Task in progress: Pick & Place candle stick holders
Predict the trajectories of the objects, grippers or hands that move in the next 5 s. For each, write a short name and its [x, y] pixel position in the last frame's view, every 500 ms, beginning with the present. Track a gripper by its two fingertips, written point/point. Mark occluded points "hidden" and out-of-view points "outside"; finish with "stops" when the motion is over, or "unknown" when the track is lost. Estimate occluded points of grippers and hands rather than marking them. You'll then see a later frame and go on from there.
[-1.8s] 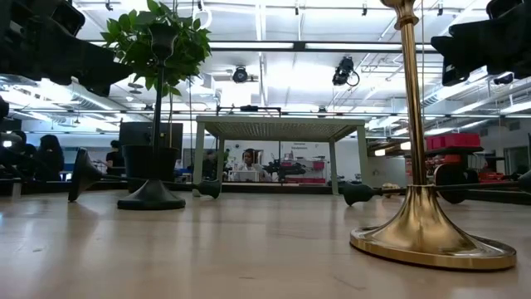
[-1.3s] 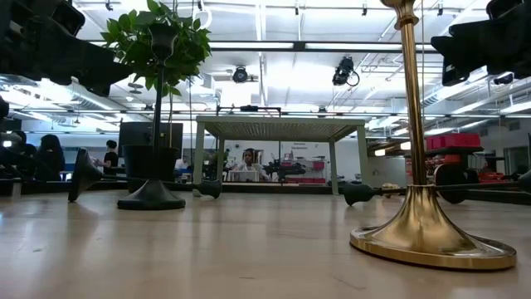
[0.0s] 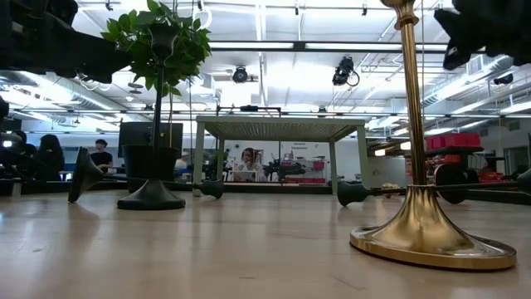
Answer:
robot's right gripper: [447, 3]/[434, 15] [418, 53]/[418, 63] [431, 70]/[436, 75] [448, 96]/[459, 96] [431, 119]/[442, 118] [414, 138]/[424, 138] [410, 148]/[425, 145] [406, 155]/[421, 153] [414, 187]/[432, 186] [412, 197]/[430, 196] [416, 199]/[431, 198]

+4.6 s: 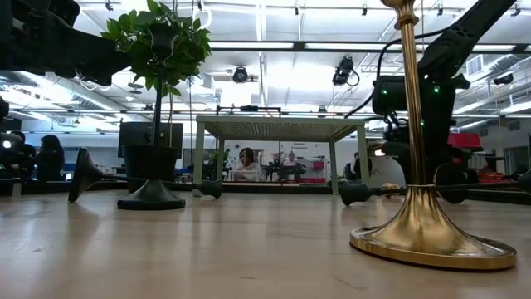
short gold candlestick holder: [427, 186] [427, 186] [428, 186] [428, 185] [424, 178] [406, 145] [389, 111] [365, 86] [343, 73] [322, 75] [301, 78]
robot's right gripper: [413, 197]/[431, 196] [416, 199]/[431, 198] [418, 199]/[429, 198] [423, 199]/[424, 199] [427, 197]/[427, 197] [413, 160]/[413, 160] [383, 117]/[383, 117] [352, 79]/[352, 79] [329, 72]/[329, 72] [311, 77]/[311, 78] [285, 80]/[285, 80]

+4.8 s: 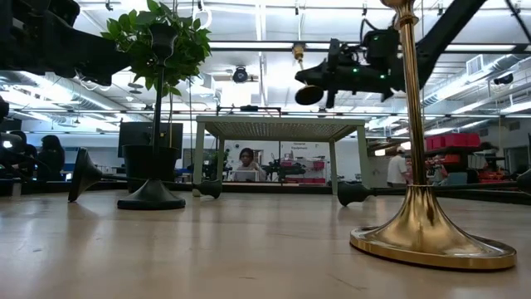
short gold candlestick holder: [306, 75] [293, 83] [279, 91] [276, 95] [274, 97] stops
robot's right gripper: [294, 76]/[294, 76] [277, 82]/[277, 82] [268, 93]/[269, 94] [267, 98]/[267, 98] [265, 101]/[265, 102] [264, 103]/[264, 103] [263, 105]/[263, 105] [262, 105]/[263, 106] [262, 107]/[263, 108] stops

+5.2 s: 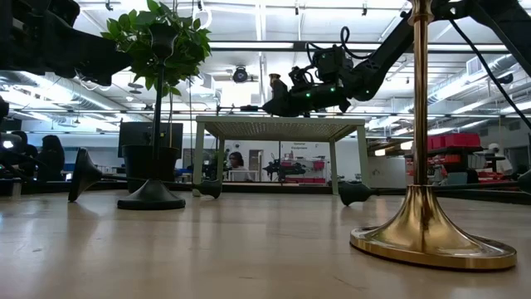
robot's right gripper: [260, 108]/[266, 111] [265, 101]/[272, 106] [282, 104]/[289, 108] [321, 92]/[326, 99] [356, 90]/[359, 101] [384, 49]/[378, 69] [442, 15]/[418, 51] [494, 6]/[443, 61] [461, 30]/[413, 81] [438, 17]/[388, 74] [416, 45]/[395, 68]

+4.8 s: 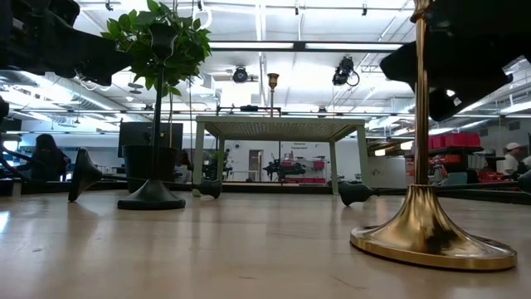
tall gold candlestick holder: [427, 133] [445, 130] [445, 130] [444, 127] [384, 45] [339, 25] [326, 30] [316, 41] [307, 40] [285, 49] [260, 62]
robot's right gripper: [425, 33]/[391, 72] [405, 57]/[402, 60] [400, 61]/[399, 62] [394, 54]/[393, 54] outside outside [319, 10]/[319, 10] [309, 33]/[309, 33] [304, 24]/[304, 24] [284, 49]/[284, 49] [255, 57]/[255, 57]

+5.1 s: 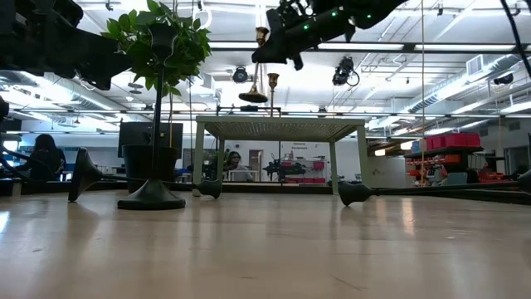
short gold candlestick holder: [273, 100] [273, 100] [273, 100] [267, 100] [262, 100] [253, 101] stops
tall gold candlestick holder: [256, 65] [253, 74] [251, 76] [243, 83] [235, 90] [235, 92] [234, 93] stops
robot's left gripper: [136, 60]/[120, 46] [136, 60]/[120, 46] [136, 60]/[121, 46] [136, 60]/[121, 47] [136, 62]/[121, 48] [135, 67]/[119, 53] [135, 67]/[119, 54] [135, 67]/[119, 54] [135, 67]/[119, 54] [135, 69]/[119, 56] [134, 71]/[119, 58]
robot's right gripper: [252, 59]/[252, 59] [250, 66]/[250, 66] [249, 68]/[249, 68] [247, 71]/[247, 71] [230, 84]/[230, 84] [232, 87]/[232, 88] [230, 88]/[230, 88] [230, 94]/[231, 94] [230, 95]/[230, 95] stops

